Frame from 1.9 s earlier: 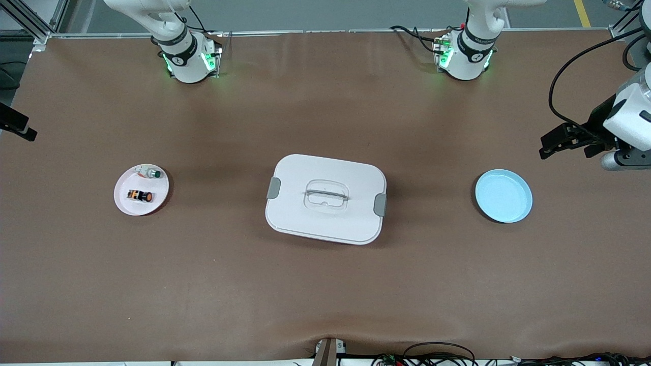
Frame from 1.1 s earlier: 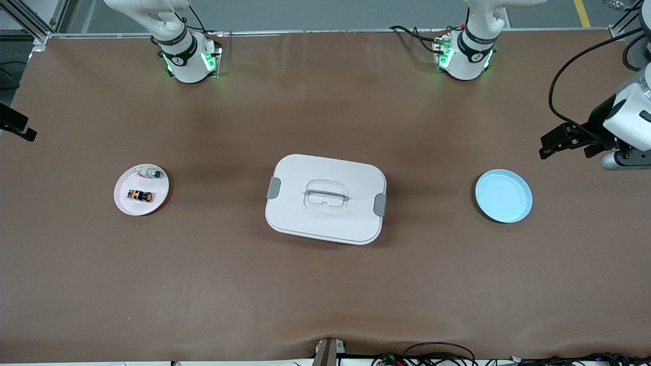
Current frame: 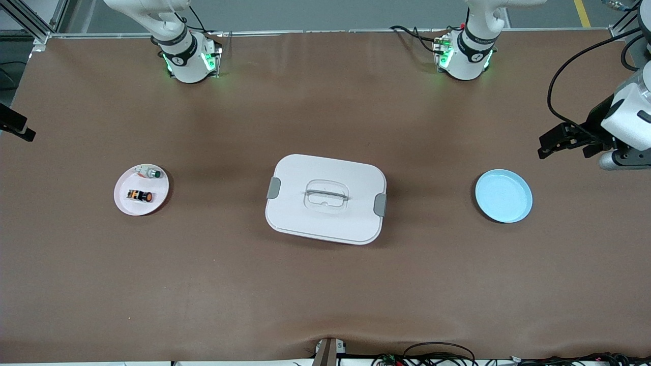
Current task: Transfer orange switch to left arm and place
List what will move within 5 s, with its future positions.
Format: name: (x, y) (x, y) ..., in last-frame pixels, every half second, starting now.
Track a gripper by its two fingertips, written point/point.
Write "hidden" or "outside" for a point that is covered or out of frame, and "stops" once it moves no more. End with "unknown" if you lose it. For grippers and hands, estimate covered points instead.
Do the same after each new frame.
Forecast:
robot's right gripper: outside/(32, 137) outside/(27, 138) (10, 156)/(48, 161) (18, 169)/(54, 174) (54, 188)/(83, 194) (86, 200)/(115, 204) (99, 198)/(127, 201) (108, 195)/(135, 199) (116, 195)/(142, 198) (121, 194)/(146, 197) (125, 192)/(149, 195)

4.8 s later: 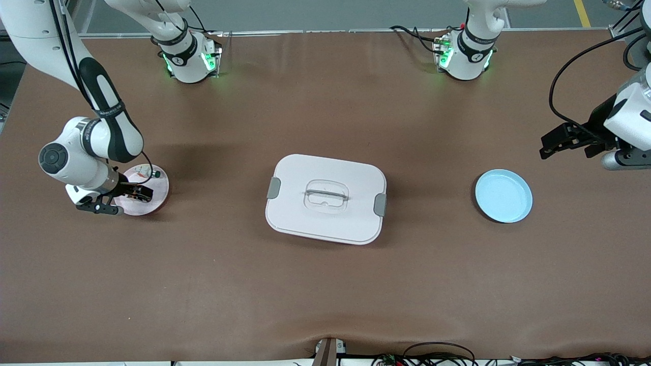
orange and black switch: (140, 195) (140, 195) (140, 195) (140, 195) (143, 195) (152, 195) (177, 195) (211, 193) (239, 186) (265, 181) (287, 175)
robot's left gripper: (543, 156)/(584, 154) (543, 156)/(584, 154) (543, 156)/(584, 154) (543, 156)/(584, 154) (543, 156)/(584, 154) (543, 156)/(584, 154) (530, 153)/(570, 154) (506, 142)/(542, 148) (468, 128)/(496, 140) (423, 146)/(446, 156) (381, 154)/(405, 166)
robot's right gripper: (124, 193)/(148, 196) (125, 192)/(150, 195) (126, 194)/(148, 196) (125, 196)/(144, 197) (127, 196)/(145, 198) (142, 192)/(156, 196) (165, 189)/(178, 198) (207, 186)/(219, 202) (239, 179)/(247, 200) (264, 170)/(269, 193) (286, 165)/(288, 191)

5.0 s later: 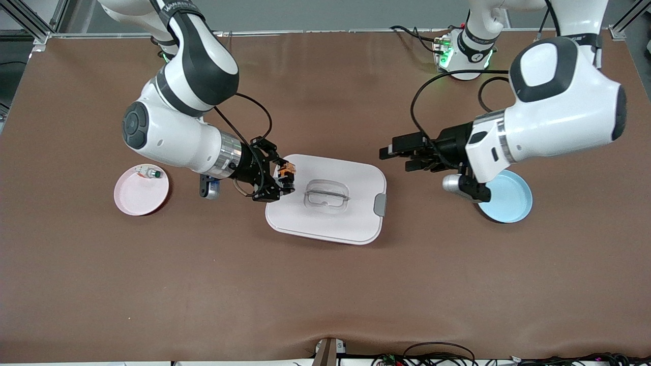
orange and black switch: (287, 175) (307, 172) (322, 175) (329, 183) (332, 182) (334, 182) (334, 182) (335, 182) (335, 182) (342, 180) (357, 177)
robot's left gripper: (381, 154)/(405, 166) (350, 162)/(374, 172) (332, 165)/(357, 176) (327, 170)/(350, 183) (324, 170)/(346, 183) (324, 171)/(347, 183) (326, 174)/(338, 182) (327, 176)/(337, 182) (327, 177)/(337, 183) (328, 177)/(337, 183) (348, 166)/(358, 173)
robot's right gripper: (286, 165)/(288, 191) (308, 155)/(307, 182) (326, 167)/(323, 194) (331, 168)/(328, 196) (337, 167)/(333, 194) (338, 167)/(334, 194) (338, 167)/(335, 194) (339, 168)/(335, 196) (338, 167)/(334, 198) (336, 165)/(331, 202) (317, 166)/(316, 202)

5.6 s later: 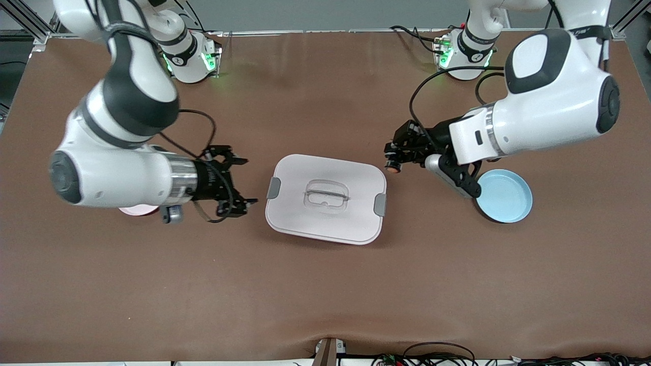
orange and black switch: (393, 162) (429, 149) (466, 136) (495, 130) (506, 133) (510, 141) (515, 156) (520, 172) (520, 179) (519, 185) (515, 189)
robot's left gripper: (386, 149)/(397, 158) (421, 133)/(434, 142) (461, 124)/(477, 130) (480, 124)/(497, 123) (495, 135)/(508, 125) (508, 141)/(517, 128) (511, 171)/(514, 157) (518, 179)/(519, 165) (518, 183)/(519, 171) (516, 191)/(517, 179) (511, 200)/(512, 188)
robot's right gripper: (247, 163)/(256, 199) (171, 161)/(187, 194) (112, 158)/(136, 181) (72, 160)/(106, 170) (52, 151)/(89, 158) (44, 152)/(81, 157) (37, 157)/(75, 161) (21, 152)/(61, 156) (3, 156)/(45, 160) (4, 155)/(46, 160) outside/(41, 157)

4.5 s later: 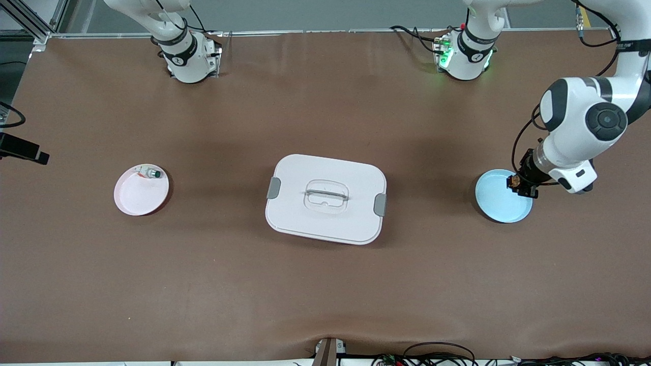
orange and black switch: (519, 185) (515, 189) (511, 192) (508, 196) stops
robot's left gripper: (516, 191)/(517, 179) (511, 200)/(512, 188) (511, 204)/(511, 192) (505, 203)/(505, 192) (504, 201)/(504, 190) (501, 200)/(502, 189) (501, 200)/(502, 189) (505, 208)/(506, 185) (516, 212)/(517, 187) (515, 207)/(527, 185) (510, 204)/(531, 188)
robot's right gripper: (4, 155)/(46, 160) outside/(41, 157) outside/(40, 150) (1, 141)/(44, 142) (0, 135)/(44, 137) outside/(41, 138) outside/(40, 136) outside/(42, 135) outside/(42, 134) stops

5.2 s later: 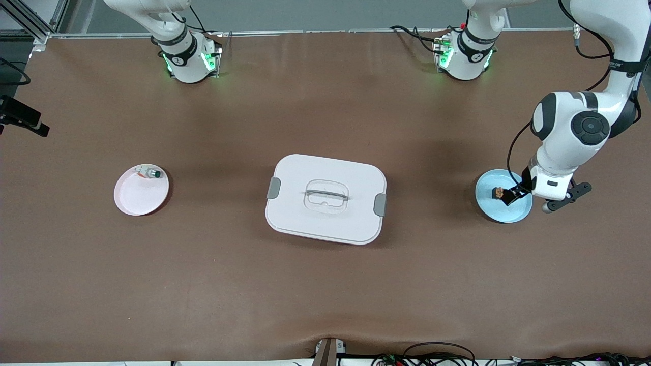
robot's left gripper: (507, 203)/(531, 189) (504, 199)/(534, 194) (507, 203)/(536, 199) (518, 204)/(550, 200) (527, 199)/(561, 195) (539, 187)/(577, 184) (548, 175)/(588, 171) (543, 159)/(584, 156) (549, 142)/(591, 139) (548, 124)/(590, 122) (550, 118)/(593, 116)

